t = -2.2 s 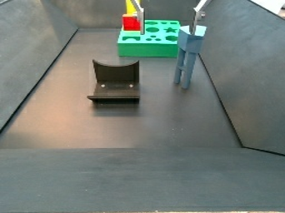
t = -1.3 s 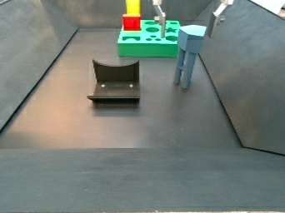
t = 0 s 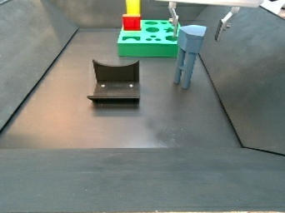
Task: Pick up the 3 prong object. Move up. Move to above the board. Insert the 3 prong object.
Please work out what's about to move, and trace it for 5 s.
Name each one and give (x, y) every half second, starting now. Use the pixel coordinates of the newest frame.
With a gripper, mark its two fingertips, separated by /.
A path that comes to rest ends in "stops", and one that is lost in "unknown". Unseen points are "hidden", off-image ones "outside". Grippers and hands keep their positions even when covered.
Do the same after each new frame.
blue three-prong object: (189, 52) (189, 52) (189, 52) (190, 51) (191, 49) (192, 47) (202, 34) (214, 18) (226, 3) (210, 0) hidden
gripper: (177, 36)/(213, 40) (177, 36)/(212, 41) (176, 37)/(210, 44) (183, 45)/(198, 47) (183, 45)/(198, 47) (183, 42)/(198, 45) (187, 24)/(204, 27) (207, 6)/(225, 9) outside outside outside

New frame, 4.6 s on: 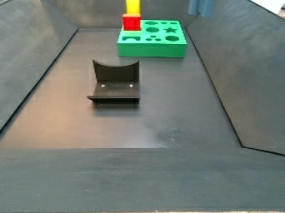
blue three-prong object: (205, 0) hidden hidden hidden (158, 0) (158, 0) (157, 1) (157, 6) (158, 10) (156, 11) (155, 12)
gripper: outside outside outside outside outside outside outside outside (153, 2)/outside (150, 1)/outside (150, 3)/(159, 1)

